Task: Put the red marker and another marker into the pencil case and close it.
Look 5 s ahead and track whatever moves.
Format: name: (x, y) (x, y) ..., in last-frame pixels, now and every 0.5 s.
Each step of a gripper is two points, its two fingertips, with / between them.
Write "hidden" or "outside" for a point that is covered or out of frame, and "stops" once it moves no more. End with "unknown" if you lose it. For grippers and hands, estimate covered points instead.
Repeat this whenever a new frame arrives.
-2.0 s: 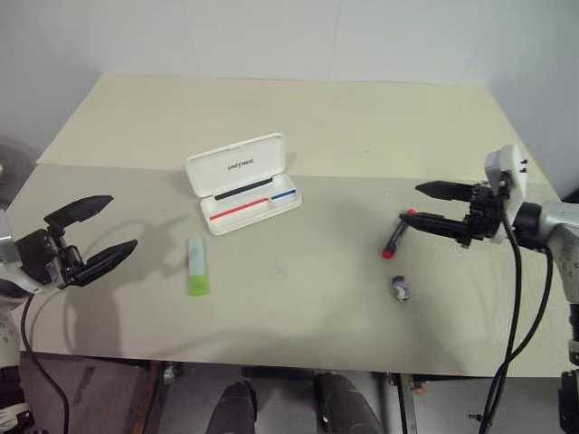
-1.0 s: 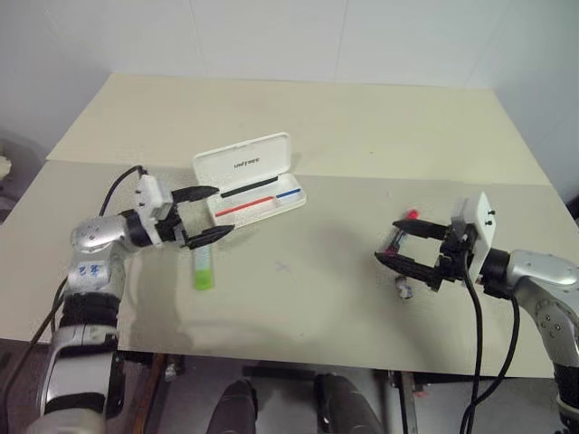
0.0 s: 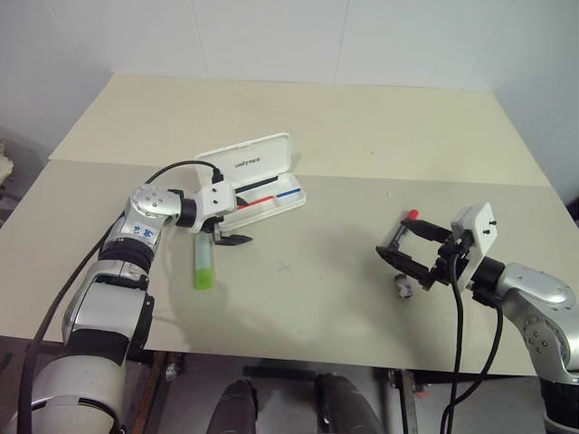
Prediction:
white pencil case: (250, 183) (256, 182) (271, 187) (288, 214) (297, 230) (307, 241) (308, 233) (307, 240) stops
left gripper: (248, 203)/(252, 239) (245, 218)/(249, 224) (255, 225)/(257, 233) (269, 254)/(269, 260) (277, 266)/(277, 276) (287, 273)/(285, 289) (294, 260)/(289, 305) (298, 256)/(297, 306) (277, 202)/(290, 265) (218, 212)/(224, 278) (204, 212)/(207, 275)
right gripper: (401, 222)/(375, 247) (404, 221)/(375, 246) (401, 221)/(377, 250) (412, 224)/(391, 258) (417, 224)/(394, 257) (418, 221)/(394, 253) (417, 215)/(392, 248) (417, 217)/(392, 249) (419, 223)/(389, 244) (413, 227)/(379, 234) (405, 228)/(385, 232)

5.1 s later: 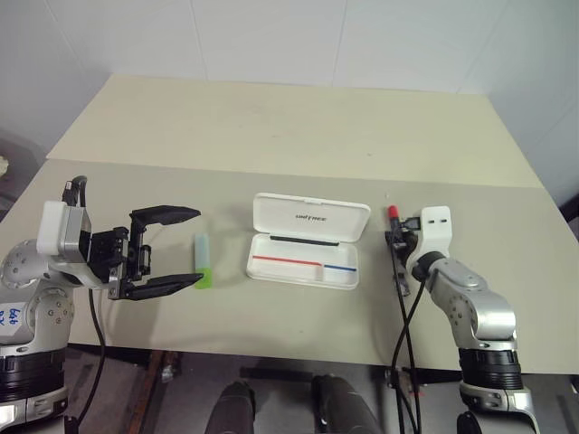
red and black marker: (397, 231) (412, 203) (367, 120) (305, 247) (299, 243) (297, 243) (297, 243) (299, 243) (302, 243) stops
left gripper: (201, 212)/(204, 275) (199, 207)/(203, 268) (191, 207)/(196, 265) (178, 208)/(183, 265) (167, 218)/(173, 273) (168, 214)/(174, 269) (175, 215)/(179, 270) (177, 225)/(195, 266) (175, 230)/(206, 252) (178, 239)/(220, 243) (184, 243)/(217, 246)
right gripper: (404, 228)/(386, 231) (416, 199)/(404, 205) (375, 122)/(360, 132) (309, 241)/(306, 257) (295, 237)/(294, 250) (292, 237)/(291, 250) (293, 224)/(289, 268) (310, 222)/(305, 268) (334, 217)/(330, 266) (356, 213)/(353, 265) (368, 207)/(364, 259)

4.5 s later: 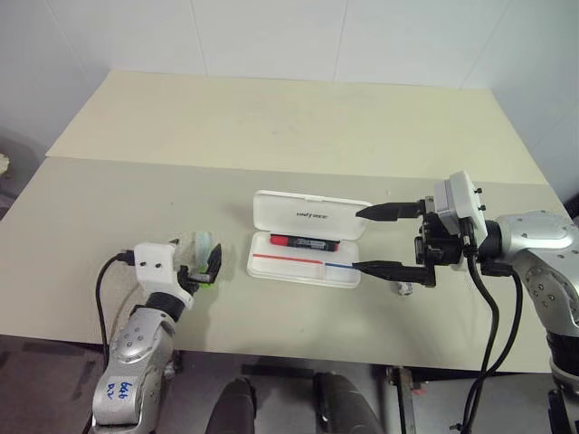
green and pale blue highlighter: (202, 259) (201, 259) (201, 259) (195, 247) (197, 208) (261, 233) (292, 252) (295, 255) (287, 263) (288, 269) (287, 268)
left gripper: (178, 239)/(220, 243) (184, 243)/(217, 246) (189, 247)/(214, 249) (189, 237)/(209, 240) (198, 194)/(214, 208) (270, 224)/(274, 244) (301, 242)/(300, 262) (304, 244)/(302, 265) (295, 251)/(295, 272) (298, 245)/(295, 280) (297, 239)/(294, 288)
right gripper: (356, 213)/(353, 265) (368, 207)/(364, 259) (381, 201)/(376, 253) (388, 198)/(381, 249) (388, 204)/(379, 254) (388, 208)/(376, 256) (389, 212)/(374, 259) (391, 212)/(373, 258) (391, 212)/(373, 258) (391, 211)/(373, 257) (395, 219)/(376, 261)

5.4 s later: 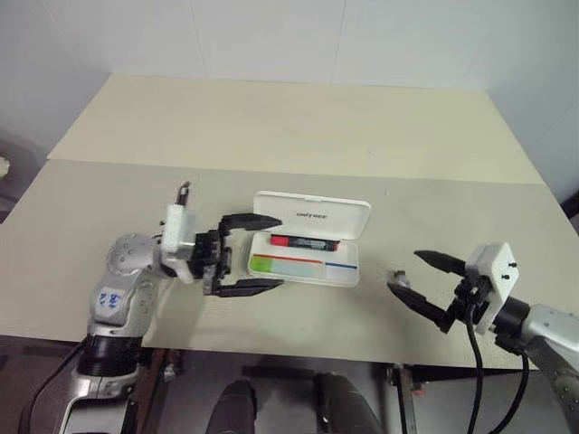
small grey and white eraser: (401, 281) (401, 281) (401, 281) (396, 286) (414, 259) (373, 250) (334, 259) (337, 266) (339, 274) stops
left gripper: (282, 222)/(284, 281) (224, 234)/(223, 290) (200, 223)/(201, 276) (198, 218)/(199, 272) (195, 213)/(199, 268) (192, 218)/(197, 272) (187, 223)/(194, 277) (185, 222)/(194, 276) (185, 221)/(194, 275) (184, 221)/(196, 272) (176, 200)/(196, 241)
right gripper: (413, 252)/(387, 283) (426, 259)/(392, 276) (411, 272)/(378, 289) (399, 281)/(382, 288) (416, 254)/(404, 259) (373, 245)/(365, 254) (332, 252)/(329, 265) (335, 258)/(331, 270) (332, 253)/(331, 294) (346, 233)/(339, 278) (372, 212)/(356, 256)

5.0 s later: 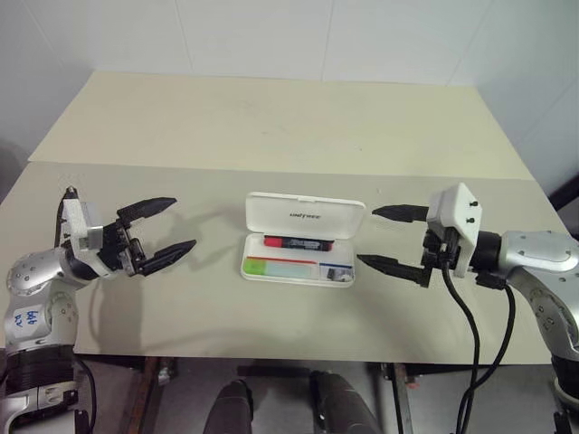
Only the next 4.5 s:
white pencil case: (302, 240) (302, 240) (304, 239) (306, 238) (306, 244) (305, 252) (304, 258) stops
left gripper: (176, 200)/(196, 241) (179, 194)/(183, 201) (214, 190)/(217, 195) (249, 186)/(251, 190) (271, 201)/(273, 205) (280, 223)/(281, 228) (286, 243)/(286, 248) (282, 236)/(283, 242) (254, 204)/(256, 223) (211, 189)/(217, 233)
right gripper: (372, 212)/(356, 256) (390, 207)/(372, 251) (402, 211)/(384, 257) (413, 215)/(397, 262) (417, 215)/(401, 263) (416, 216)/(399, 263) (415, 216)/(397, 263) (413, 216)/(395, 262) (410, 208)/(393, 253) (405, 203)/(393, 248)

